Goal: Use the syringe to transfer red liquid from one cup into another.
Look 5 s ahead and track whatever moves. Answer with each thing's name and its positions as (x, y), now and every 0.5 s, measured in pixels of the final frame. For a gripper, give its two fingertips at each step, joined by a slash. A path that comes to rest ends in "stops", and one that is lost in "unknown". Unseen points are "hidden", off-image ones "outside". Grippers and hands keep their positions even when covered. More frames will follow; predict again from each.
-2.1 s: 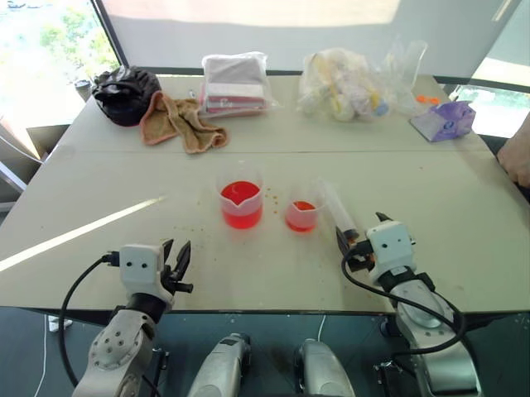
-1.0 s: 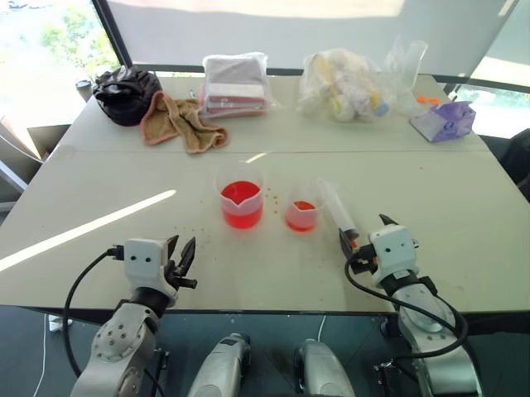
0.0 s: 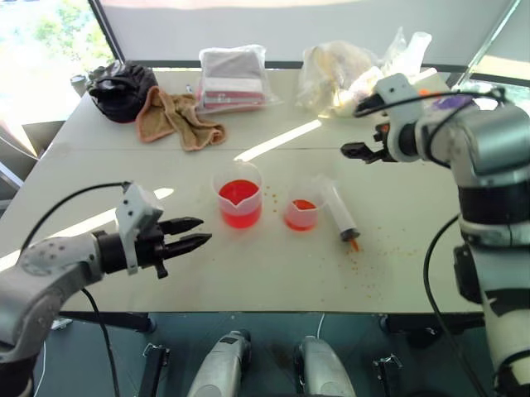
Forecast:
clear plastic syringe with orange tip: (339, 212) (339, 212) (339, 212) (350, 184) (344, 134) (262, 58) (222, 120) (219, 132) (218, 144) (216, 156) (214, 165)
left gripper: (204, 221)/(212, 235) (200, 200)/(208, 215) (198, 181)/(207, 197) (193, 172)/(202, 187) (187, 147)/(196, 162) (183, 80)/(193, 96) (184, 66)/(194, 82) (195, 89)/(205, 105) (204, 105)/(212, 118) (208, 119)/(215, 127) (211, 129)/(217, 134)
right gripper: (340, 150)/(346, 148) (325, 178)/(335, 167) (317, 207)/(330, 189) (332, 182)/(343, 168) (328, 127)/(343, 118) (244, 35)/(277, 25) (204, 126)/(232, 108) (203, 136)/(228, 119) (202, 147)/(226, 131) (201, 157)/(223, 142) (200, 166)/(221, 151)

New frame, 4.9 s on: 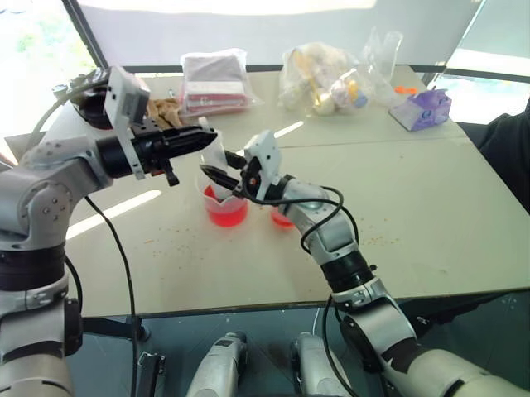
clear plastic syringe with orange tip: (214, 165) (215, 162) (216, 158) (217, 154) (215, 152) (212, 150) (216, 117) (291, 91) (296, 123) (294, 129) (296, 141)
left gripper: (212, 130)/(218, 135) (212, 123)/(218, 128) (213, 116)/(220, 121) (214, 108)/(221, 114) (211, 106)/(221, 117) (207, 103)/(221, 121) (167, 126)/(182, 137) (201, 103)/(214, 114) (262, 66)/(275, 77) (283, 70)/(293, 83) (299, 84)/(305, 90)
right gripper: (200, 165)/(221, 151) (201, 164)/(223, 150) (202, 162)/(225, 148) (203, 160)/(227, 146) (200, 160)/(224, 146) (197, 160)/(221, 146) (201, 128)/(227, 113) (272, 101)/(304, 88) (279, 132)/(307, 121) (276, 137)/(304, 125) (279, 143)/(307, 132)

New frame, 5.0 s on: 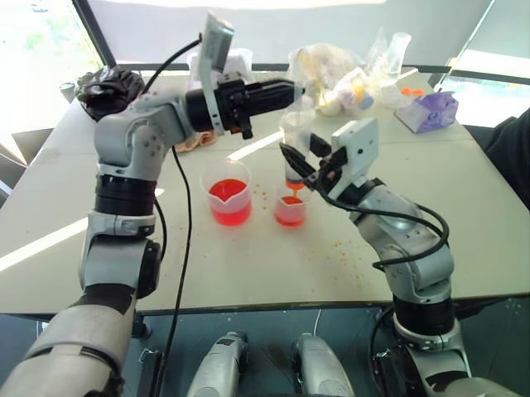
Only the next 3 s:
clear plastic syringe with orange tip: (296, 141) (295, 149) (304, 133) (315, 113) (326, 93) (350, 166) (333, 191)
left gripper: (299, 84)/(305, 90) (295, 99)/(301, 104) (274, 123)/(281, 130) (248, 151)/(255, 161) (222, 179)/(230, 192) (220, 198)/(230, 213) (215, 203)/(224, 218)
right gripper: (279, 143)/(307, 132) (277, 148)/(306, 137) (286, 131)/(315, 119) (297, 108)/(327, 97) (308, 85)/(339, 74) (335, 165)/(346, 150) (313, 192)/(325, 176)

